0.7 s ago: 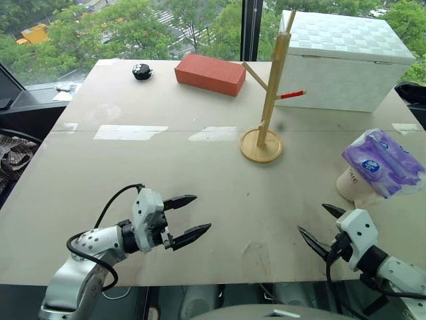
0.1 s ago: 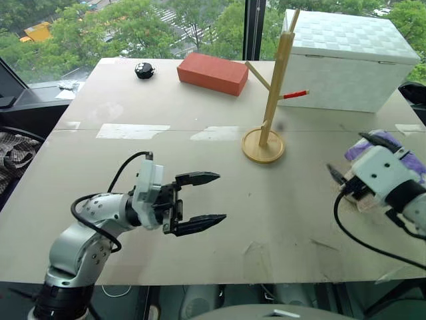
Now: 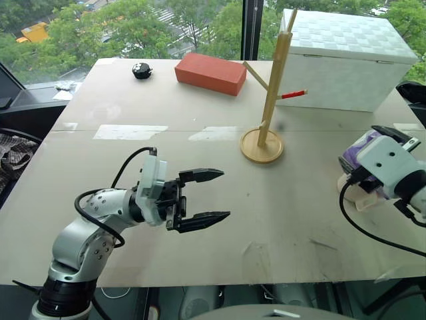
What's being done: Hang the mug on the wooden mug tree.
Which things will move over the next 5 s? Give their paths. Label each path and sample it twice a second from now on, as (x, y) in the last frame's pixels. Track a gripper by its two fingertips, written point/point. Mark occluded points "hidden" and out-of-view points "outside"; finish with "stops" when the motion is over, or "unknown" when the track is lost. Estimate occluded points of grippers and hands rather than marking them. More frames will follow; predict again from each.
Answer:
purple tissue pack: (383, 163) (388, 157) (409, 130) (412, 141) (411, 161) (411, 162) (409, 161) (409, 161) (406, 160) stops
pale pink mug: (367, 181) (367, 181) (367, 181) (367, 181) (367, 181) (367, 181) (368, 181) (363, 180) (349, 157) (323, 116) (300, 98)
left gripper: (224, 173)/(230, 213) (231, 180)/(240, 223) (232, 179)/(241, 222) (233, 173)/(243, 216) (235, 167)/(244, 209) (233, 170)/(237, 212) (231, 174)/(233, 215) (231, 172)/(235, 211) (229, 166)/(236, 203) (213, 154)/(228, 190) (195, 146)/(216, 181)
right gripper: (371, 126)/(339, 157) (370, 138)/(347, 160) (395, 119)/(378, 133) (403, 126)/(389, 137) (414, 147)/(399, 161) (401, 184)/(377, 194) (382, 200)/(364, 203) (377, 194)/(369, 196) (368, 163)/(363, 168) (346, 112)/(343, 118) (322, 87)/(320, 94)

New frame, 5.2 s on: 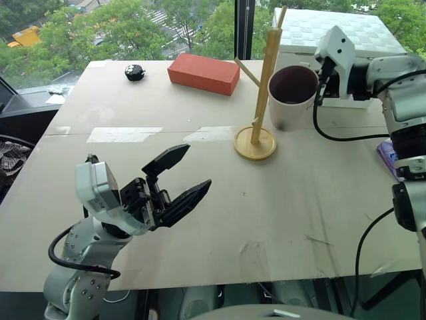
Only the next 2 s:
pale pink mug: (293, 97) (292, 95) (283, 115) (266, 121) (276, 121)
left gripper: (190, 145)/(212, 179) (188, 149)/(212, 182) (184, 157)/(206, 192) (181, 163)/(203, 199) (170, 171)/(191, 205)
right gripper: (313, 85)/(312, 92) (312, 83)/(311, 90) (300, 93)/(300, 101) (289, 87)/(282, 115) (333, 111)/(318, 136)

